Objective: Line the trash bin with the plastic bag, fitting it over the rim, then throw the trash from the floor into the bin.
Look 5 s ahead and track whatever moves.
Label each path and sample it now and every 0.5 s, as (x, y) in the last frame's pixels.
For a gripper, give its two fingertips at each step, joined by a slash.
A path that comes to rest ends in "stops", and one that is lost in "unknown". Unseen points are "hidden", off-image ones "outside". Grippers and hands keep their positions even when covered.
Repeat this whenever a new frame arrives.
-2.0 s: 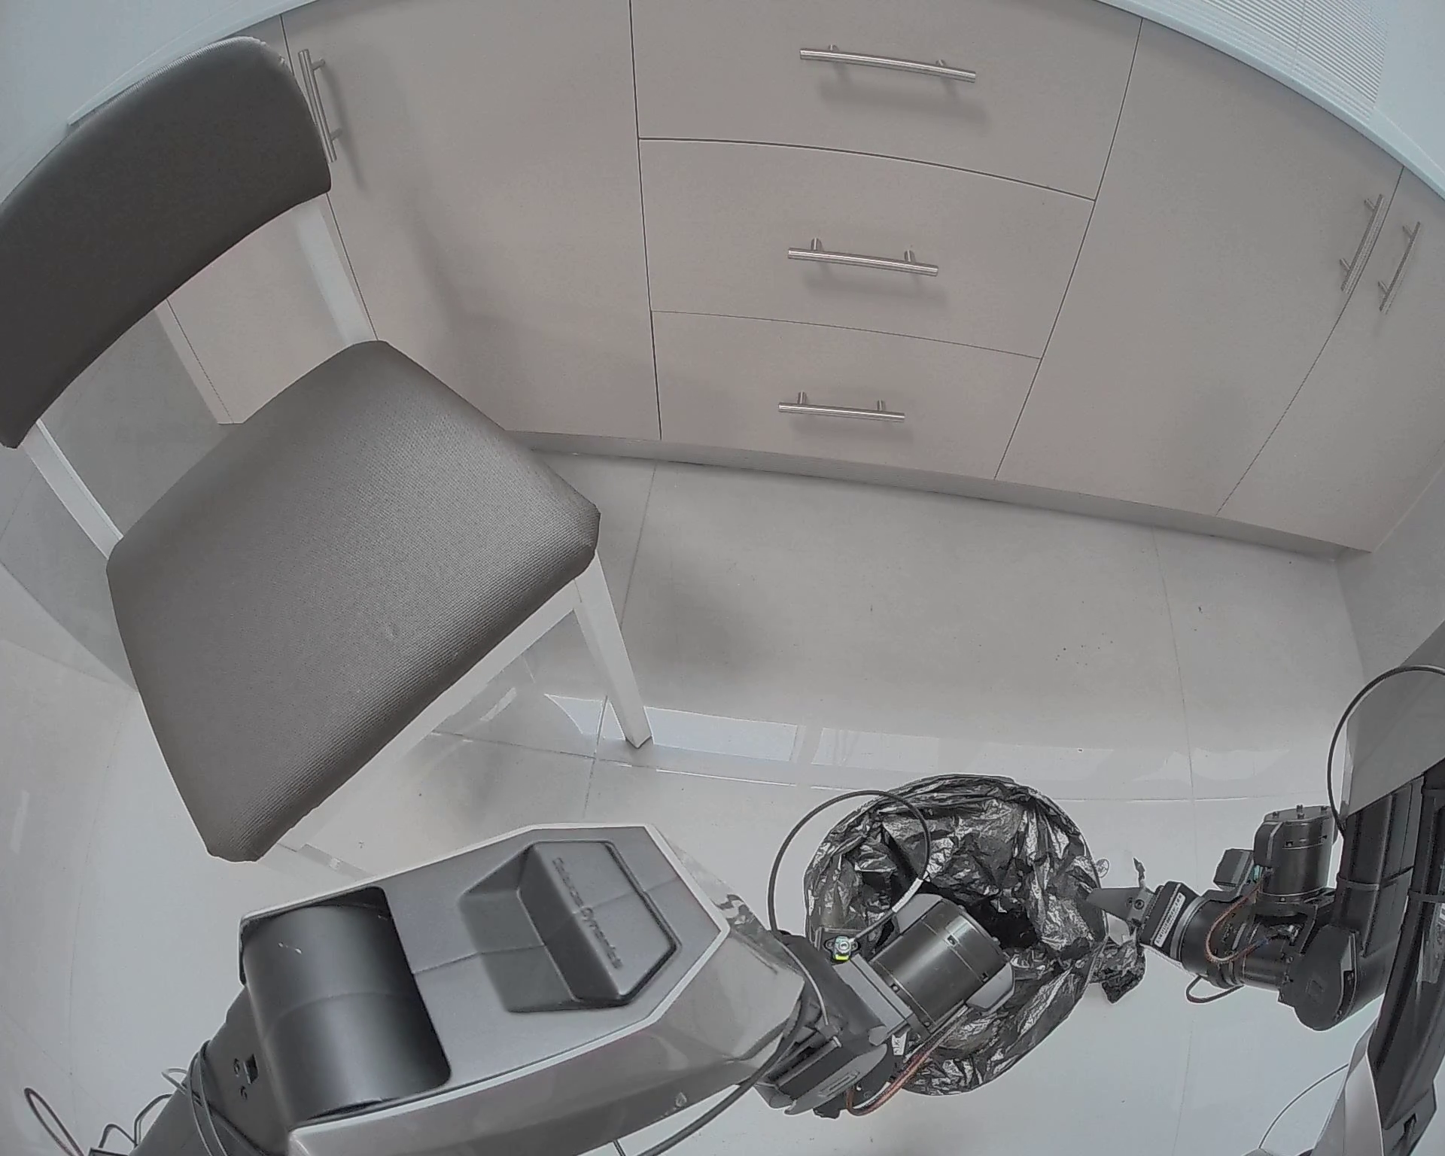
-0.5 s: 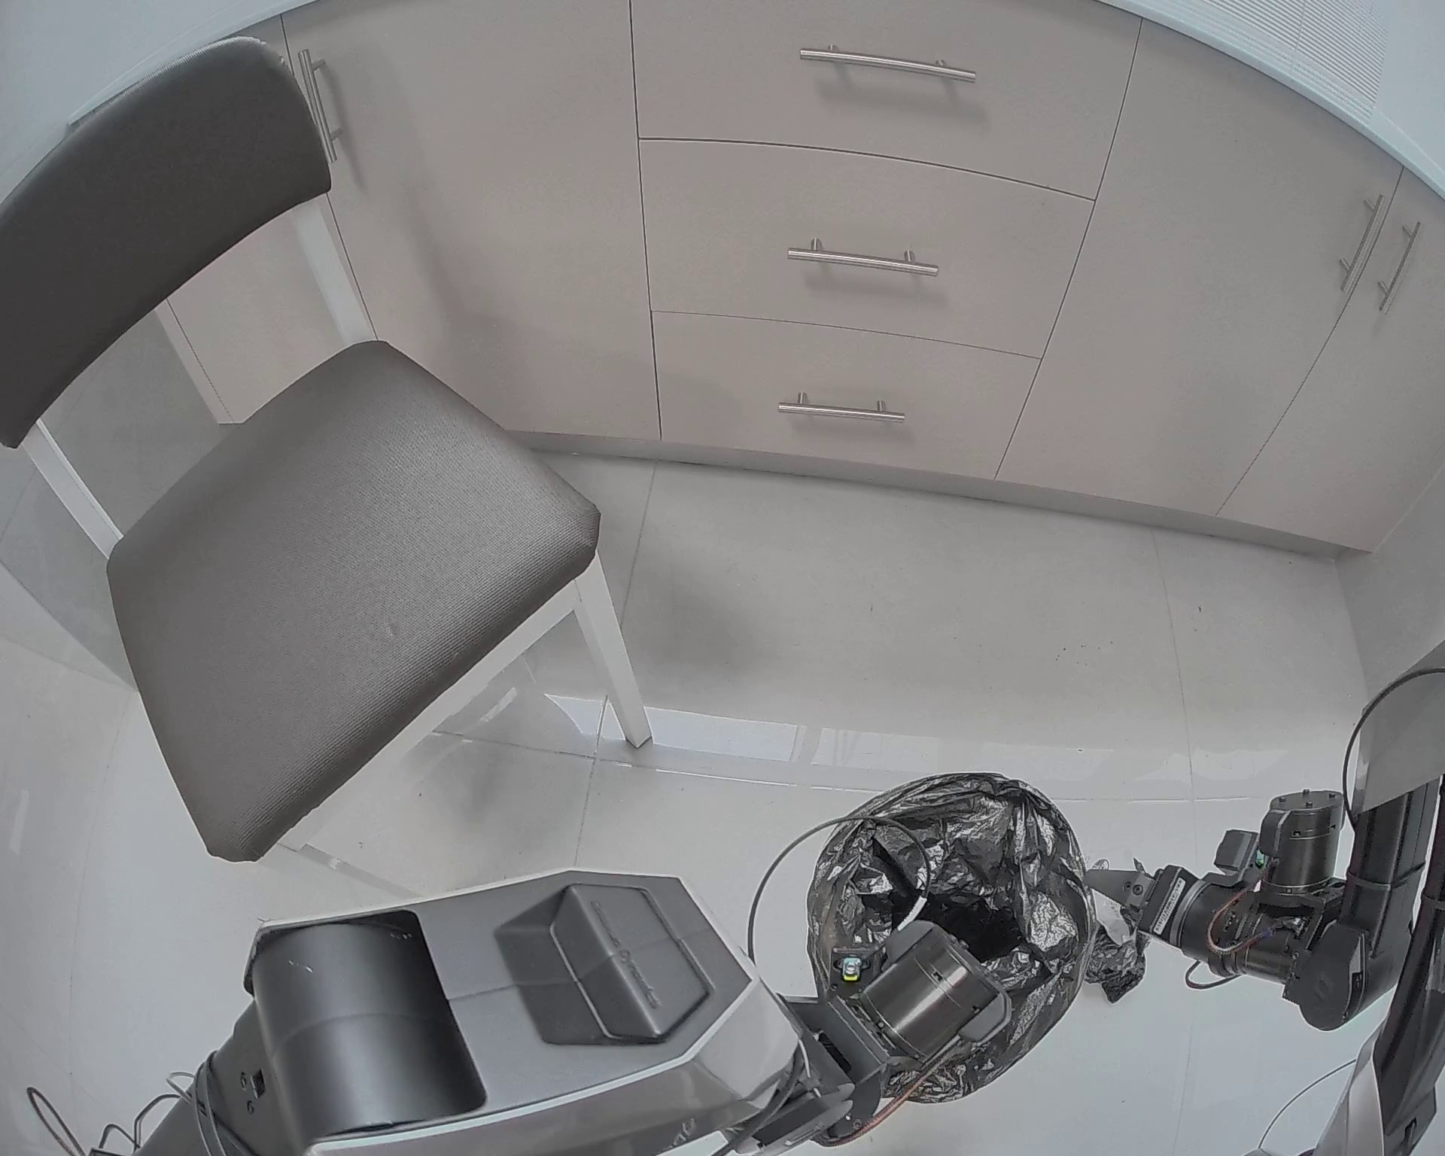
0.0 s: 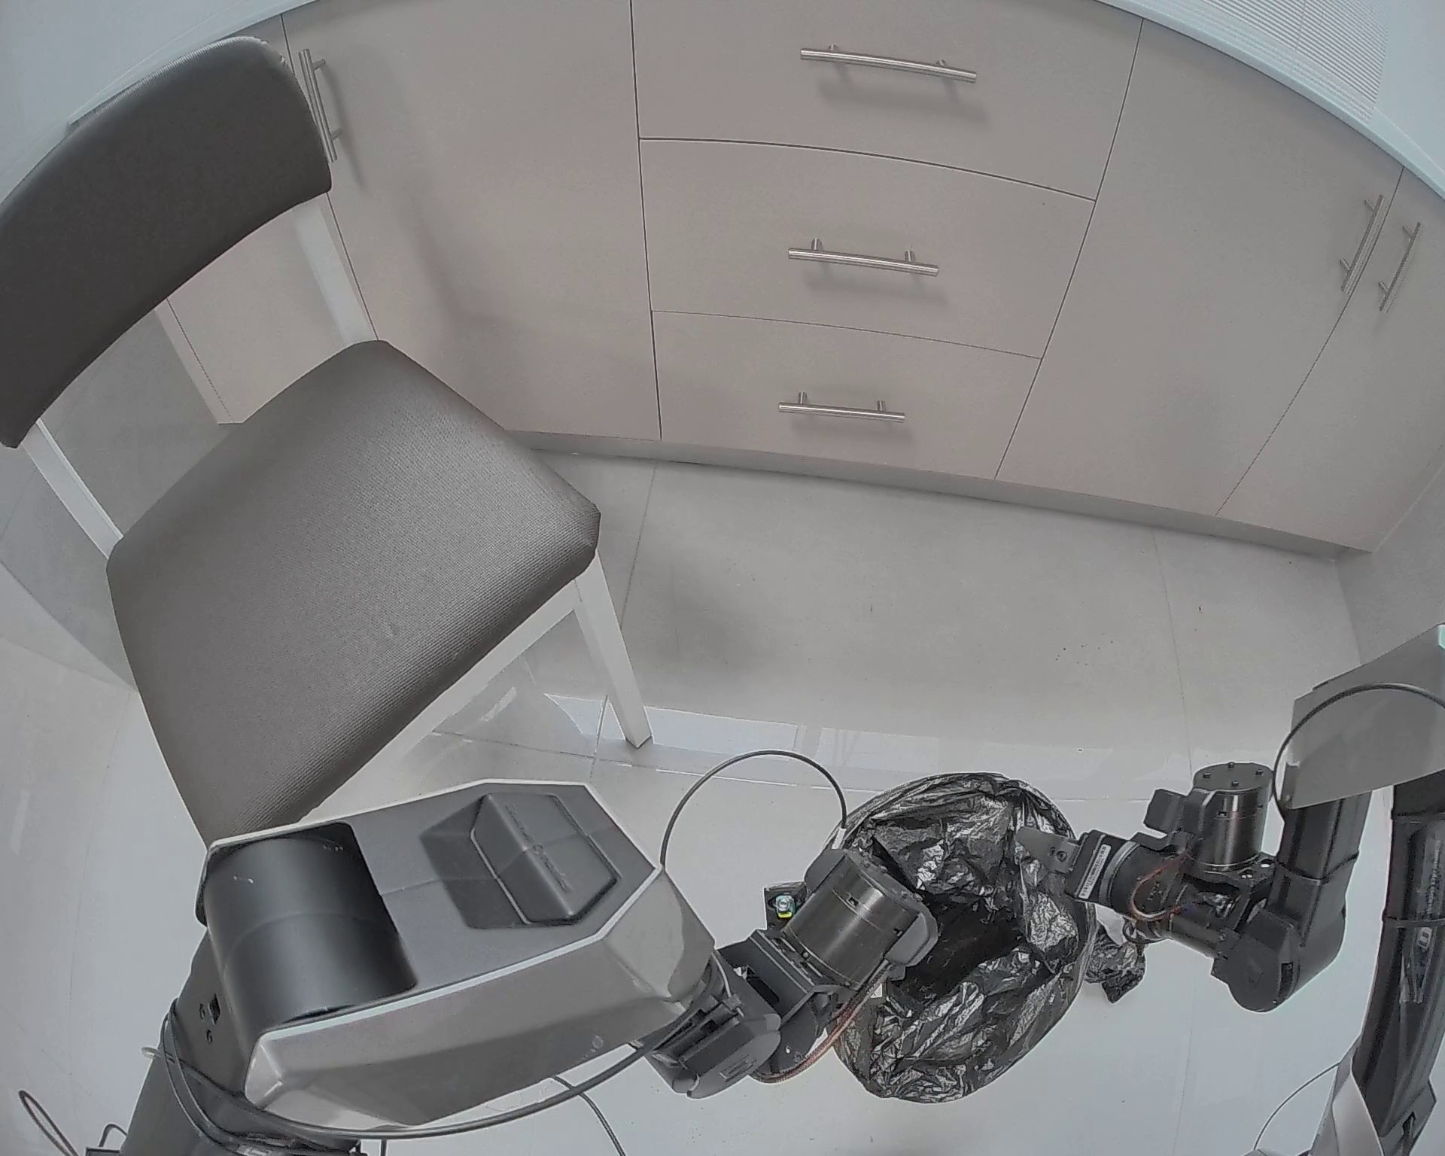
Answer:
robot's right gripper: (1026, 835)/(1097, 854) (995, 836)/(1070, 851) (1001, 815)/(1077, 832) (1009, 784)/(1087, 801) (973, 771)/(1052, 787) (963, 779)/(1045, 793) (958, 815)/(1043, 822) (968, 818)/(1051, 829) (979, 808)/(1061, 820) (984, 815)/(1065, 827) (970, 839)/(1050, 848)

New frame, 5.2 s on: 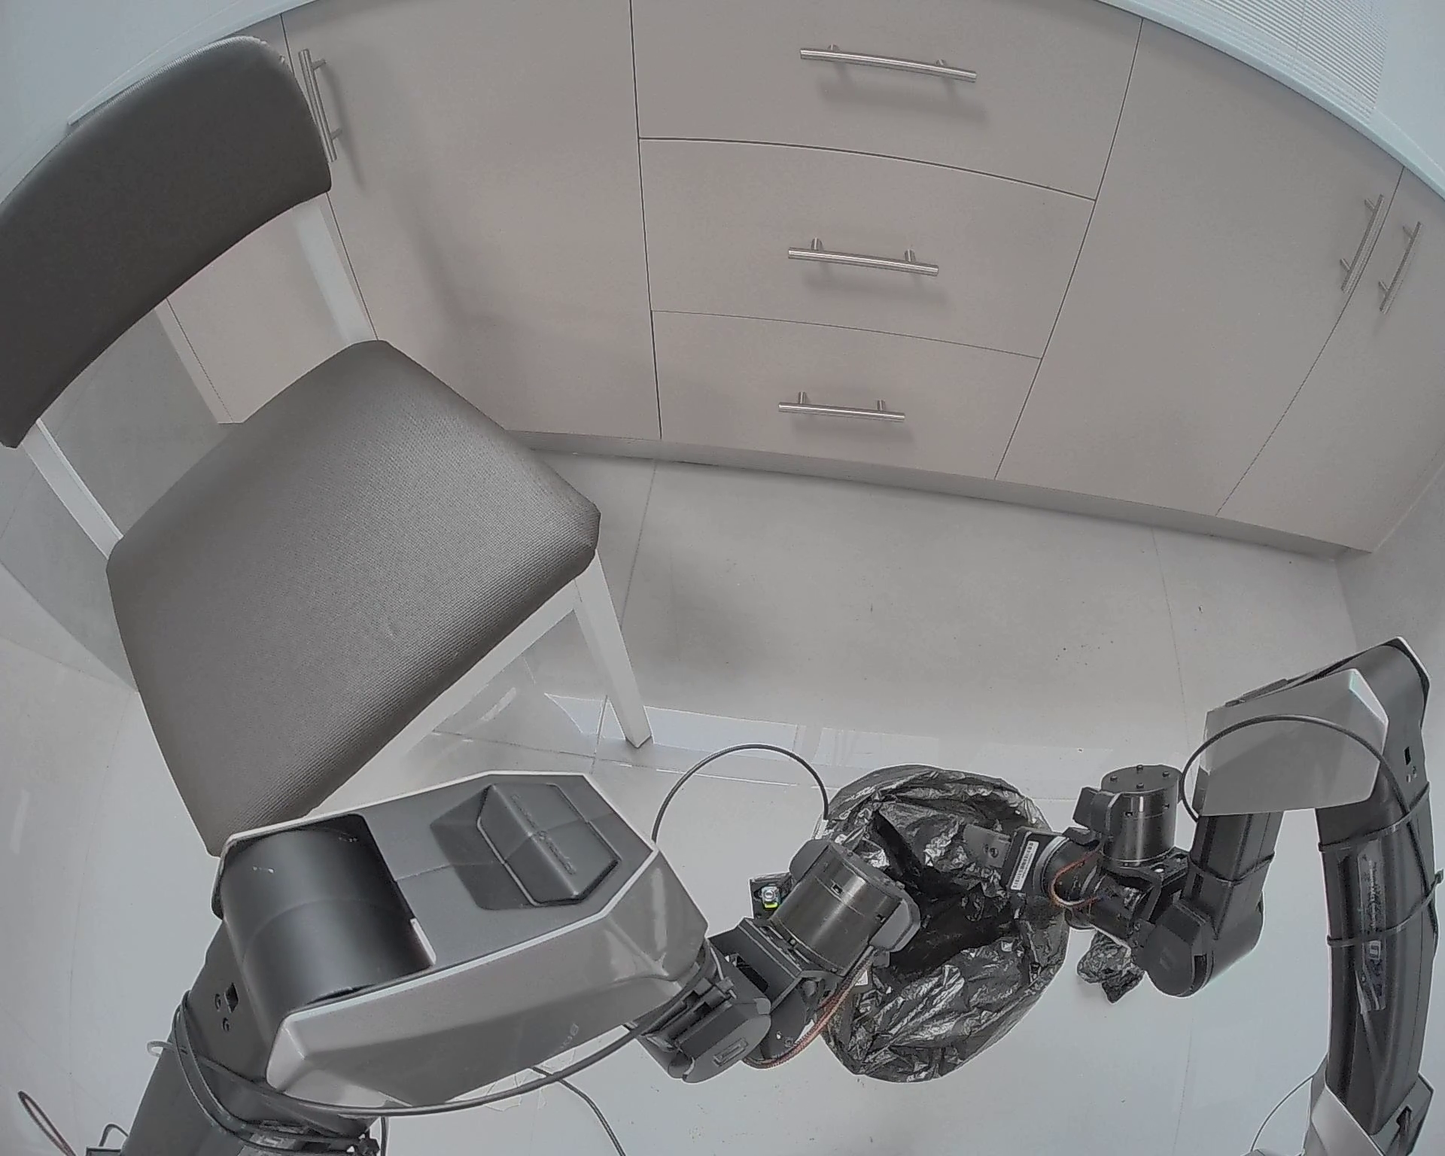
robot's left gripper: (752, 946)/(869, 934) (770, 919)/(892, 907) (738, 930)/(856, 918) (736, 934)/(852, 920) (702, 928)/(819, 922) (670, 898)/(788, 892) (686, 868)/(806, 854) (665, 834)/(782, 816) (711, 849)/(830, 839) (704, 841)/(819, 831) (698, 839)/(809, 830)
robot's right gripper: (973, 831)/(1053, 842) (984, 812)/(1058, 834) (981, 839)/(1055, 860) (972, 863)/(1046, 881) (981, 829)/(1055, 850) (990, 815)/(1063, 837) stops

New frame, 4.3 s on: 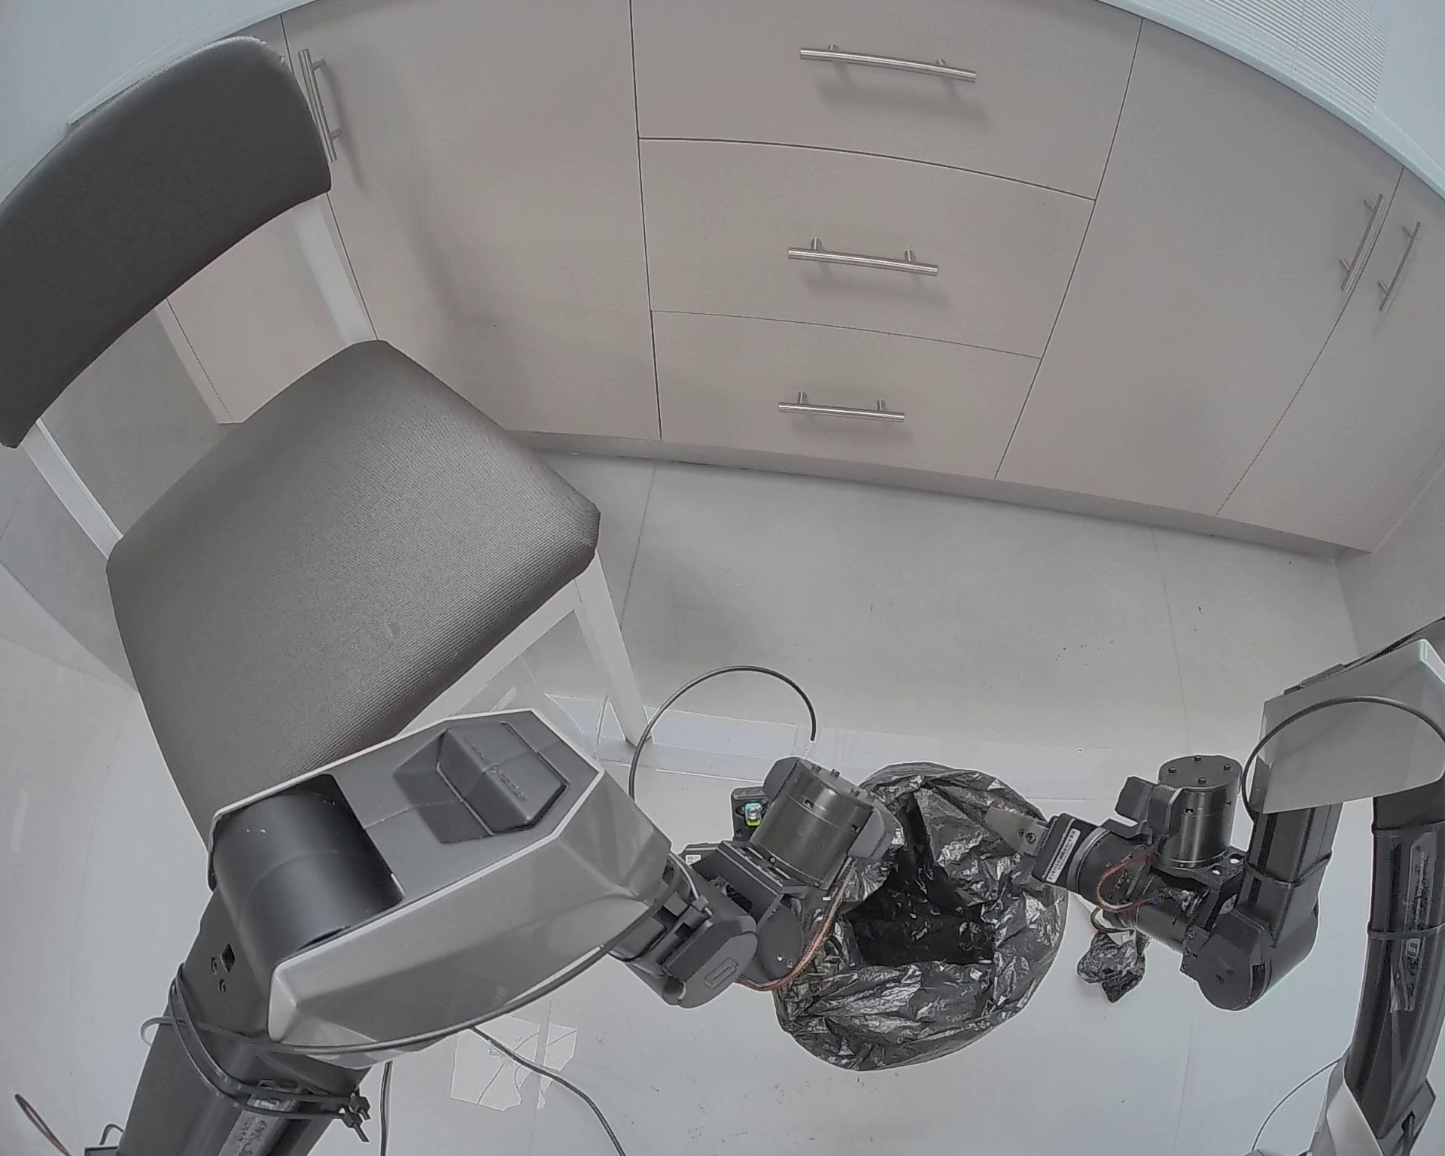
black plastic bin liner: (919, 914) (920, 917) (921, 919) (940, 929) (959, 940) (971, 946) (971, 946) (970, 946) (969, 946) (973, 941) (983, 941)
small round trash bin: (919, 919) (920, 920) (921, 921) (939, 932) (958, 942) (969, 948) (969, 948) (969, 948) (969, 948) (973, 945) (981, 945)
robot's left gripper: (710, 850)/(826, 842) (700, 833)/(813, 822) (693, 849)/(801, 841) (704, 878)/(812, 872) (756, 920)/(870, 906) (769, 957)/(891, 940) (772, 960)/(903, 936) (779, 928)/(895, 897) (759, 938)/(872, 908) stops
robot's right gripper: (995, 815)/(1067, 838) (994, 814)/(1067, 838) (994, 814)/(1066, 837) (994, 815)/(1066, 838) (983, 834)/(1056, 853) (967, 832)/(1041, 846) (977, 827)/(1053, 837) (981, 840)/(1074, 828) (969, 825)/(1063, 811) (964, 835)/(1058, 821) (953, 803)/(1046, 791)

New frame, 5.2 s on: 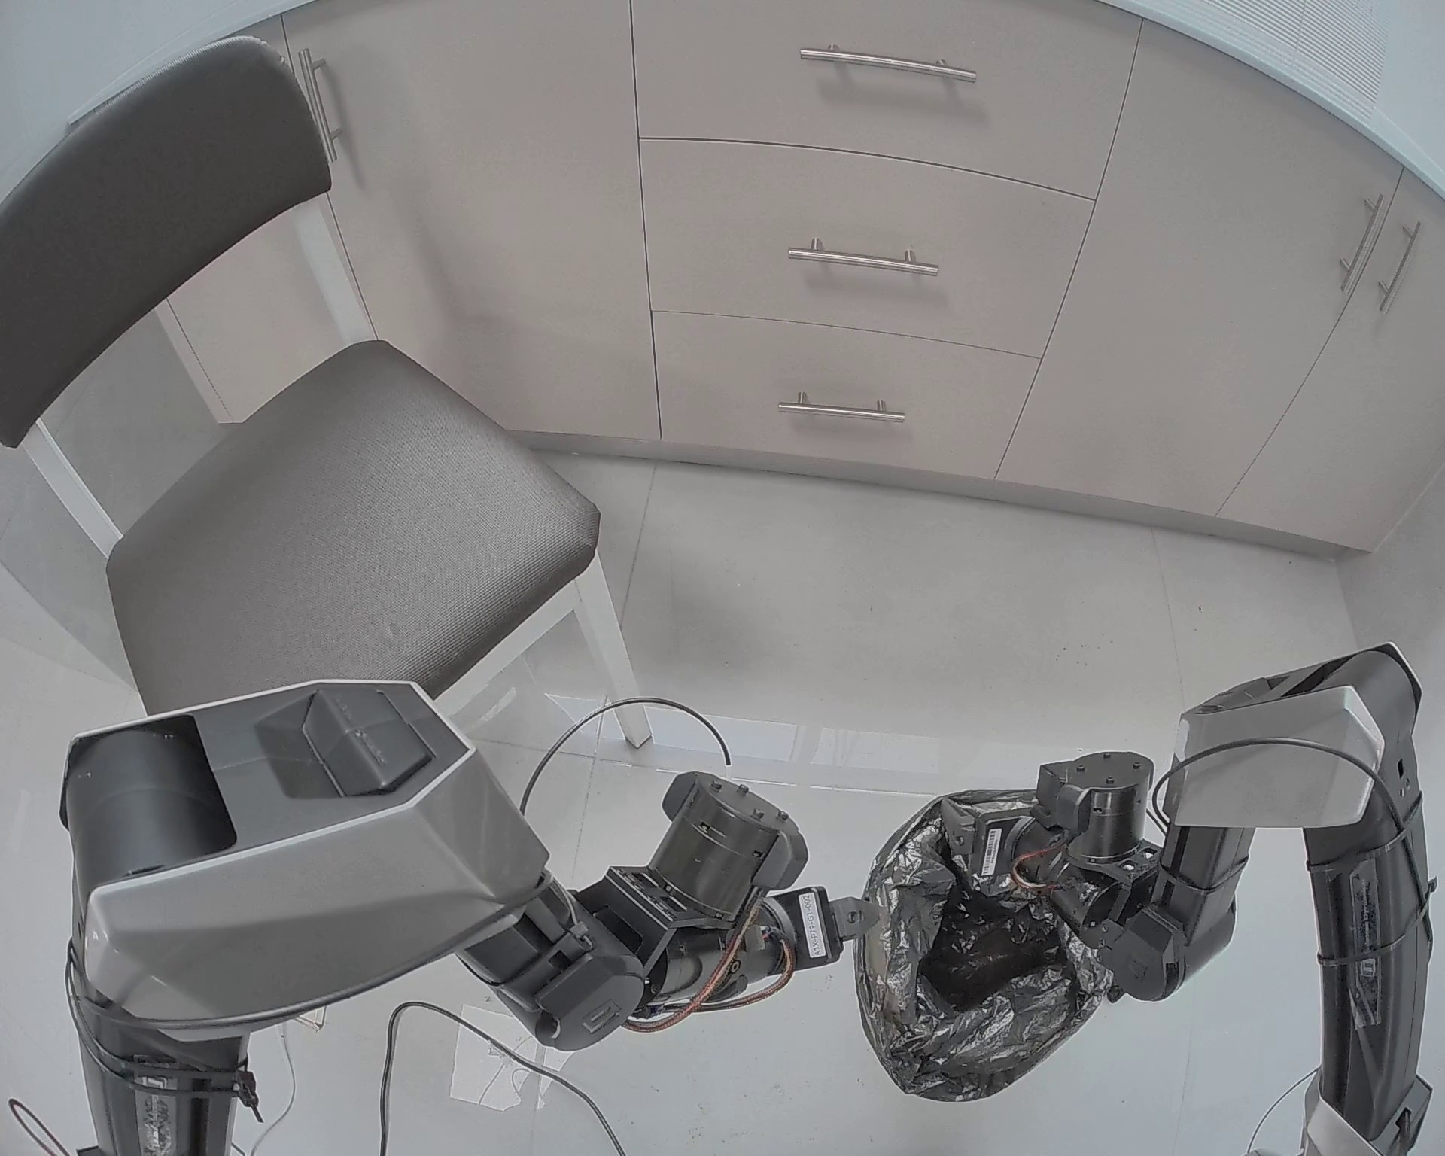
robot's left gripper: (759, 940)/(872, 915) (759, 941)/(872, 916) (759, 942)/(873, 917) (758, 944)/(871, 920) (757, 943)/(870, 919) (716, 924)/(835, 897) (466, 765)/(598, 729) (117, 812)/(207, 788) outside/(53, 917) outside/(47, 962) (12, 1014)/(70, 984)
robot's right gripper: (951, 801)/(1045, 788) (943, 805)/(1036, 792) (953, 791)/(1043, 782) (1018, 739)/(1101, 750) (1103, 717)/(1171, 739) (1098, 738)/(1165, 760) (1093, 717)/(1158, 740) (1100, 692)/(1163, 712) (1095, 749)/(1160, 748) (1070, 864)/(1132, 852) (1072, 872)/(1135, 860)

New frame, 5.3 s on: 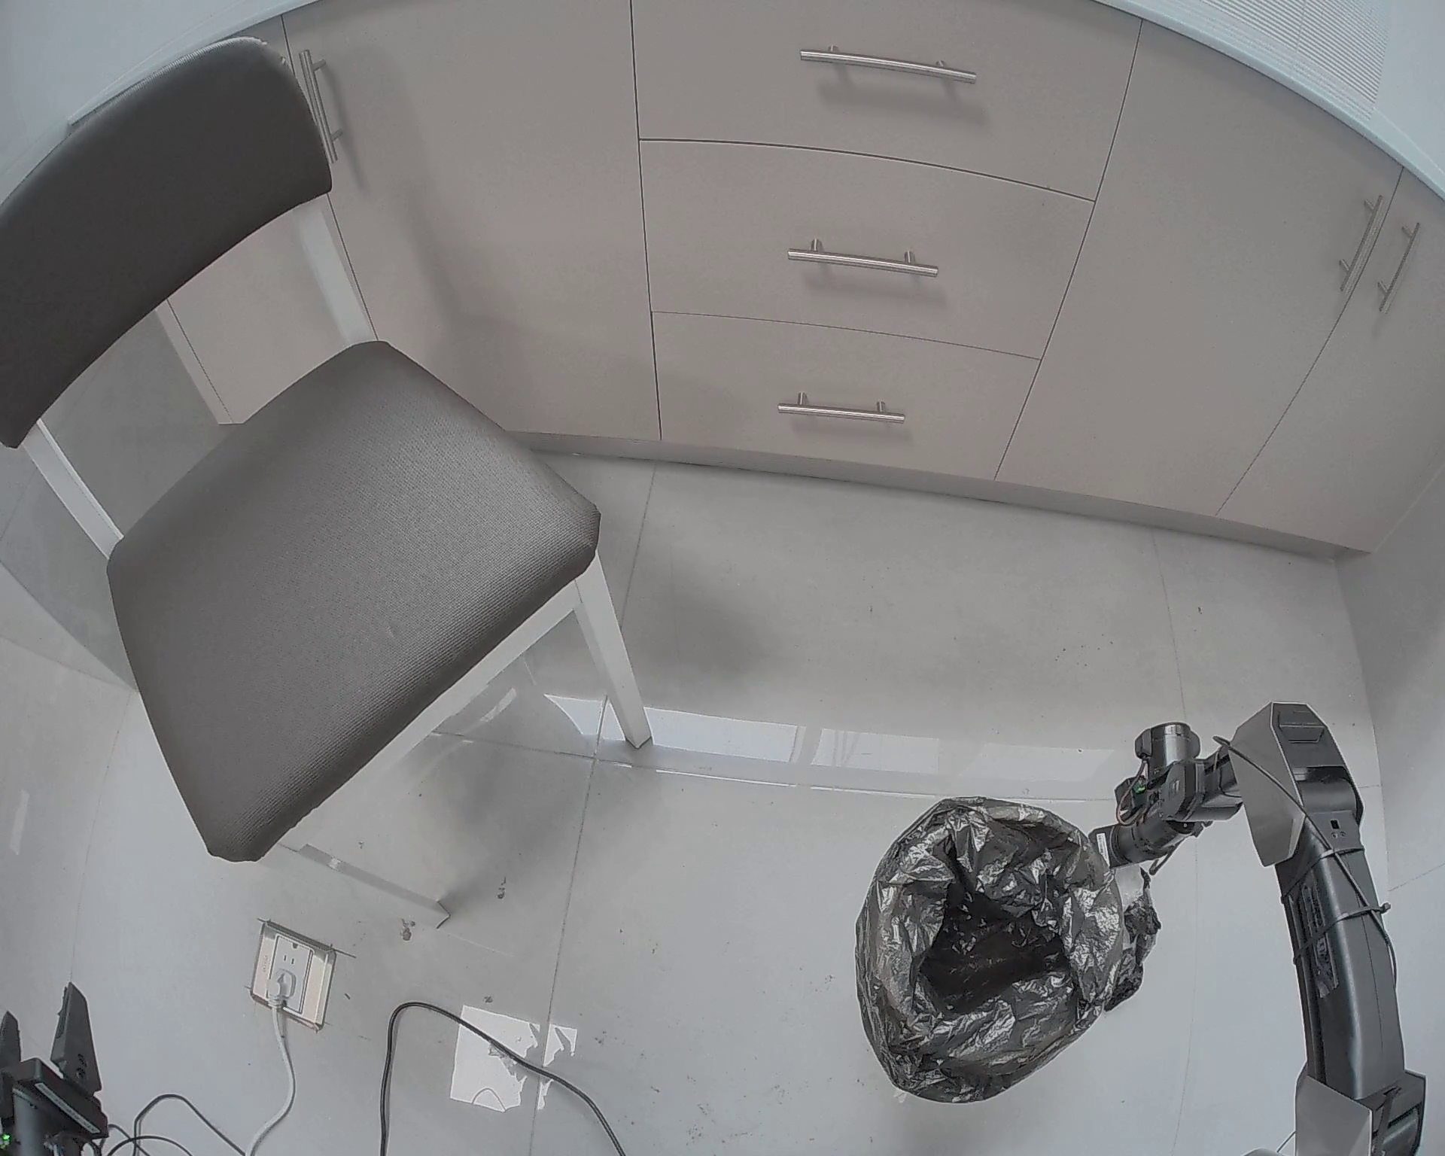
crumpled black and white wrapper: (1111, 932) (1111, 932) (1111, 932) (1109, 936) (1112, 942) (1130, 905) (1150, 857) (1188, 781) (1185, 729) (1118, 732) (1066, 735)
robot's left gripper: (18, 1018)/(77, 990) (21, 1019)/(81, 991) (21, 1019)/(81, 991) (22, 1019)/(82, 991) (17, 1010)/(79, 984) (15, 958)/(104, 966) (64, 971)/(164, 1008) stops
robot's right gripper: (1076, 865)/(1138, 850) (1077, 869)/(1137, 850) (1078, 877)/(1138, 858) (1106, 876)/(1117, 871) (1111, 885)/(1114, 884) (1107, 867)/(1111, 867) (1128, 800)/(1131, 800) (1178, 705)/(1182, 706) (1172, 640)/(1176, 640) (1082, 640)/(1087, 639) (1038, 616)/(1042, 615)

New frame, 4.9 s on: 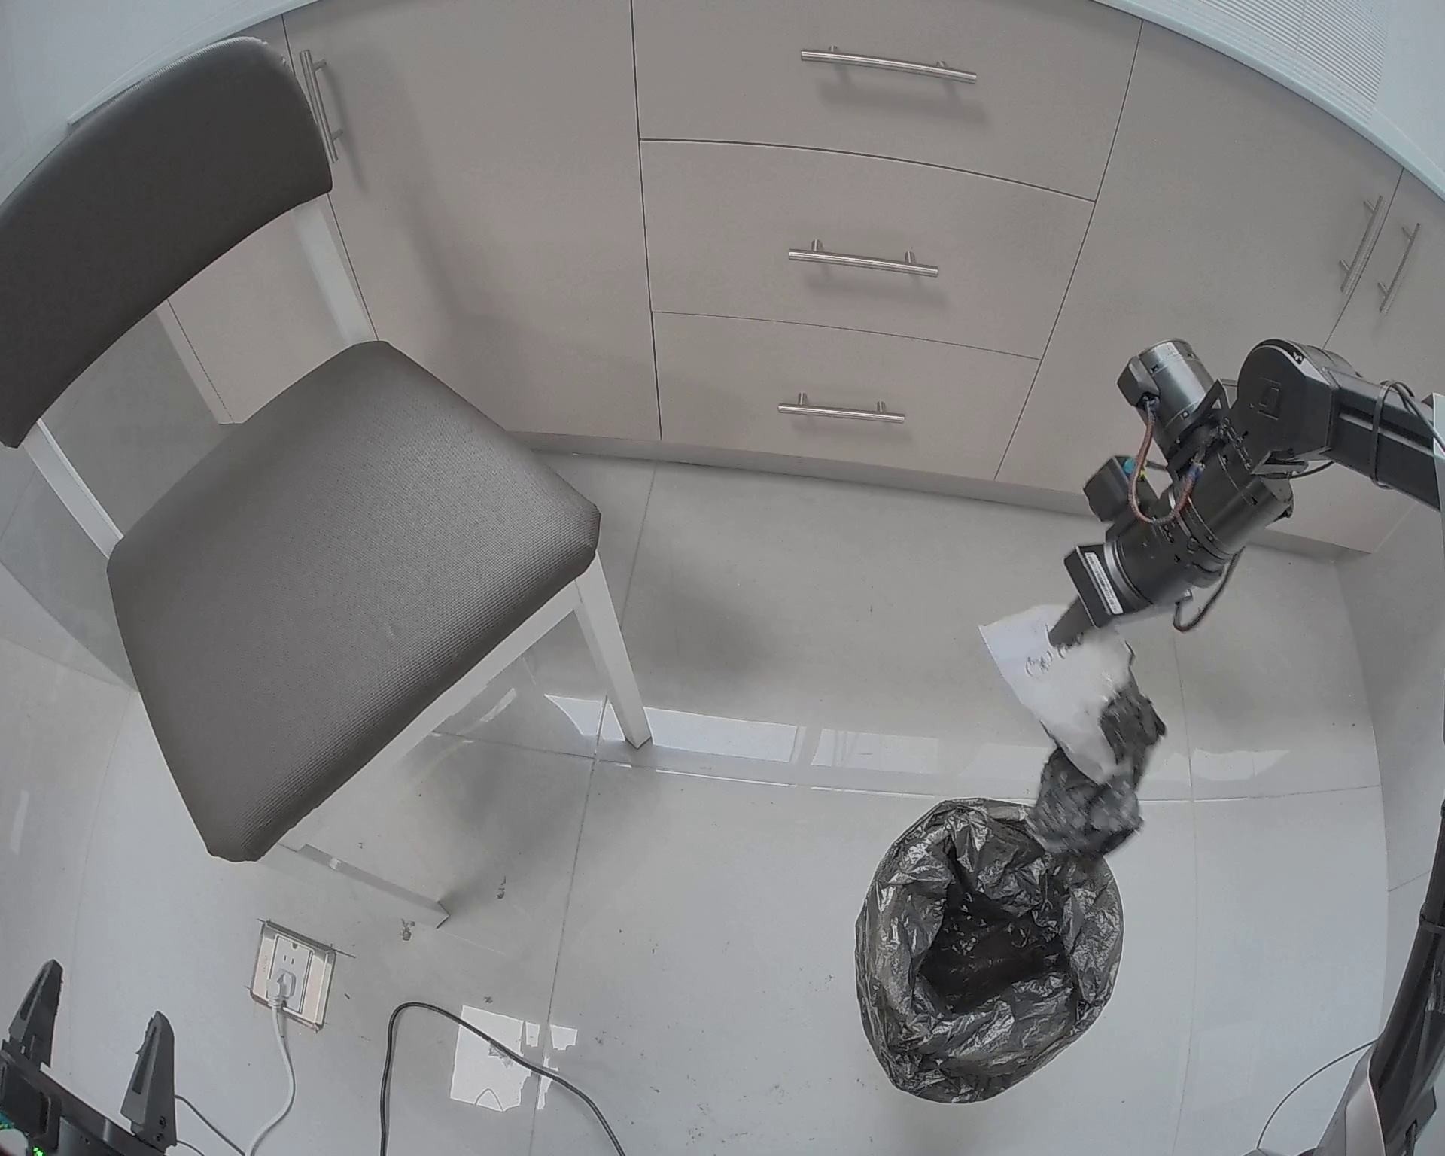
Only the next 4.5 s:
crumpled black and white wrapper: (1079, 729) (1011, 759) (1006, 828) (1001, 864) (1006, 895) (1002, 916) (996, 934) stops
robot's right gripper: (1049, 628)/(1054, 627) (1001, 669)/(1006, 668) (998, 741)/(1003, 739) (998, 775)/(1003, 773) (1003, 813)/(1008, 811) (979, 829)/(1029, 805) (966, 857)/(1047, 818) (968, 880)/(1048, 840) (1001, 856)/(1082, 817) (1048, 843)/(1130, 809)

